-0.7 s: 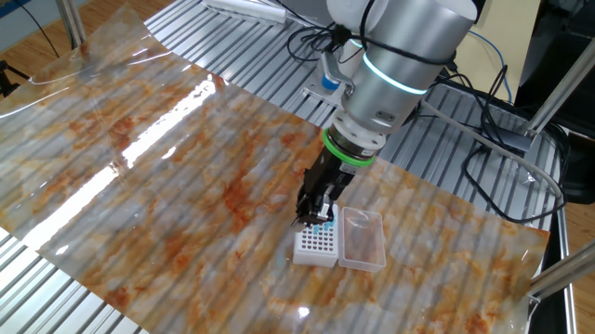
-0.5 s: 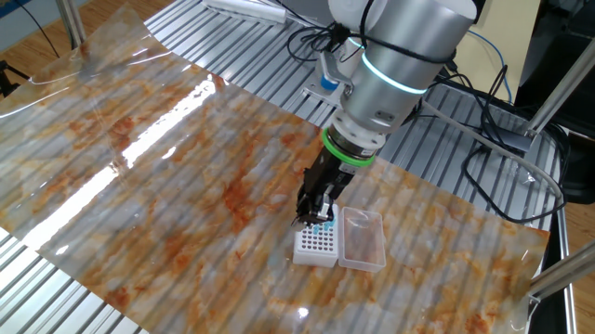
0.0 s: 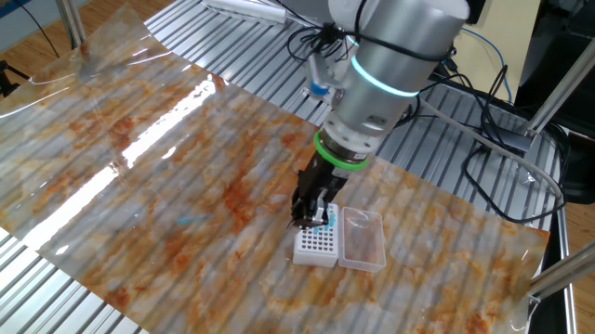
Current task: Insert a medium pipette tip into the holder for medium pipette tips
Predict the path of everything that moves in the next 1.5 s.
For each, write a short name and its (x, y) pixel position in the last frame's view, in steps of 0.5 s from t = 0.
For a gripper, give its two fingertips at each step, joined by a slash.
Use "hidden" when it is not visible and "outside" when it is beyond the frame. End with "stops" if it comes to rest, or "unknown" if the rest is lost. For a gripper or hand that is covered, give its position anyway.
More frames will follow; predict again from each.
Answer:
blue pipette tip: (193, 219) (193, 207) (193, 202) (193, 202)
gripper: (294, 231)/(294, 231) (291, 231)/(291, 231) (280, 235)/(279, 232) (262, 232)/(255, 225)

